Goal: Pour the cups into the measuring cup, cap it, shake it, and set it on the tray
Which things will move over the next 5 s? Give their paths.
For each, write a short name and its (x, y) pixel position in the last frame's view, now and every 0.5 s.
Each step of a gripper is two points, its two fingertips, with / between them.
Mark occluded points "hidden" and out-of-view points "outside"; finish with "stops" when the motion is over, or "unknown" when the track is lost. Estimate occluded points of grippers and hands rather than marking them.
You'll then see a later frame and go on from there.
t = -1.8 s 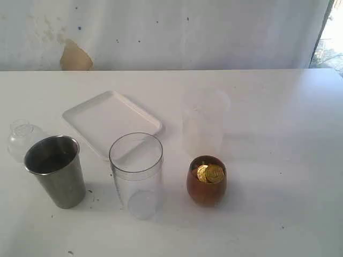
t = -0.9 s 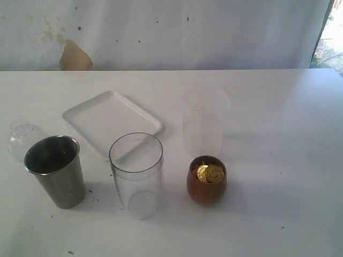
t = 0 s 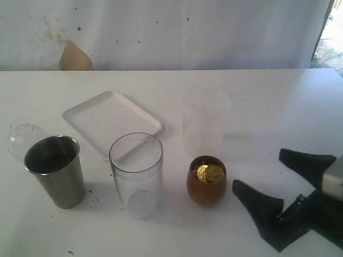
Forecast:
brown wooden cup: (206, 181) (206, 181) (206, 181) (204, 179) (203, 178) (202, 178) (201, 179) (198, 128) (175, 86) (159, 88) (158, 95)
gold coins: (210, 173) (210, 173) (210, 173) (206, 171) (205, 170) (204, 170) (203, 171) (202, 117) (176, 77) (156, 86) (154, 99)
small brown pieces: (205, 179) (205, 179) (205, 179) (202, 177) (201, 176) (200, 176) (199, 176) (197, 123) (173, 83) (154, 87) (152, 93)
robot's right gripper: (233, 186)/(276, 156) (209, 204)/(240, 169) (186, 193)/(212, 159) (178, 187)/(204, 157) (176, 188)/(202, 157) (176, 188)/(202, 157) (180, 184)/(199, 160) (172, 139)/(194, 116) (135, 97)/(158, 71) (139, 114)/(153, 77) (143, 121)/(149, 79)

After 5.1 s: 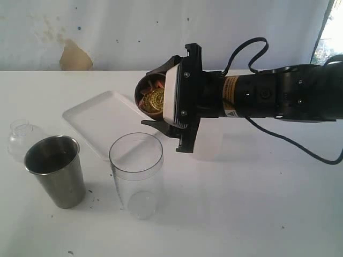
brown wooden cup: (158, 96) (151, 93) (147, 94) (147, 99) (147, 103) (146, 107) (146, 108) (145, 107) (145, 107) (141, 107) (140, 107)
gold coins: (154, 101) (146, 102) (143, 107) (145, 115) (145, 120) (144, 126) (145, 128) (144, 129) (144, 128) (142, 126) (141, 169)
small brown pieces: (152, 94) (145, 92) (141, 94) (142, 102) (141, 107) (141, 112) (142, 116) (138, 123) (140, 126) (138, 125) (137, 127)
robot's right gripper: (144, 121)/(148, 79) (140, 117)/(143, 74) (136, 119)/(136, 75) (140, 121)/(133, 78) (142, 121)/(130, 80) (144, 124)/(129, 86) (145, 122)/(126, 87) (147, 124)/(125, 92) (148, 122)/(123, 95) (142, 117)/(115, 91) (141, 117)/(111, 96)

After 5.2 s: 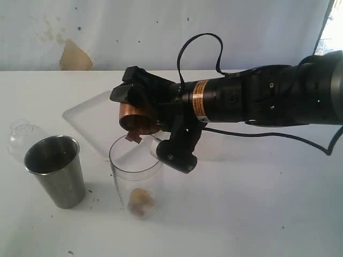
brown wooden cup: (140, 108) (139, 108) (137, 108) (136, 108) (138, 106) (138, 103) (136, 105) (134, 108) (133, 106) (132, 105) (123, 102)
small brown pieces: (137, 127) (136, 128) (134, 128) (132, 128) (135, 127) (137, 126) (136, 129) (135, 137) (141, 164) (145, 199) (145, 199)
robot's right gripper: (143, 117)/(113, 96) (144, 114)/(112, 98) (140, 118)/(110, 97) (138, 118)/(108, 96) (139, 114)/(107, 98) (140, 109)/(107, 98) (138, 110)/(105, 99) (136, 113)/(102, 104) (135, 110)/(101, 103) (135, 110)/(101, 102) (114, 112)/(94, 73)

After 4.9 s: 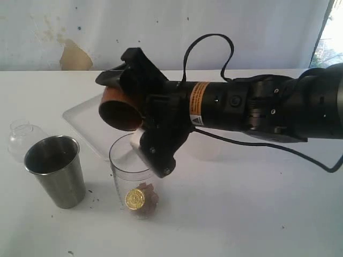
brown wooden cup: (124, 103) (119, 100) (126, 104) (136, 95) (134, 71) (172, 38) (273, 26) (281, 60) (273, 101) (269, 120) (267, 117)
robot's right gripper: (123, 113)/(99, 79) (103, 109)/(87, 66) (129, 108)/(96, 95) (140, 102)/(109, 85) (134, 94)/(112, 62) (115, 33)/outside (246, 8)/(289, 4) (254, 72)/(289, 64) (251, 115)/(280, 110) (247, 114)/(281, 106) (250, 101)/(286, 92)

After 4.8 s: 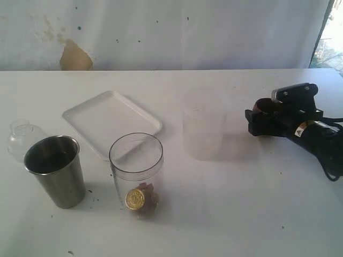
robot's right gripper: (247, 113)/(282, 106) (263, 75)/(302, 70) (334, 31)/(334, 31) outside outside outside outside outside stops

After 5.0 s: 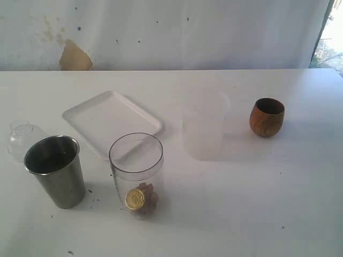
robot's left gripper: outside outside outside outside outside (1, 148)/(46, 161) (30, 151)/(68, 168) (42, 159)/(77, 180) (55, 157)/(86, 180) (59, 159)/(88, 184) (66, 157)/(92, 187)

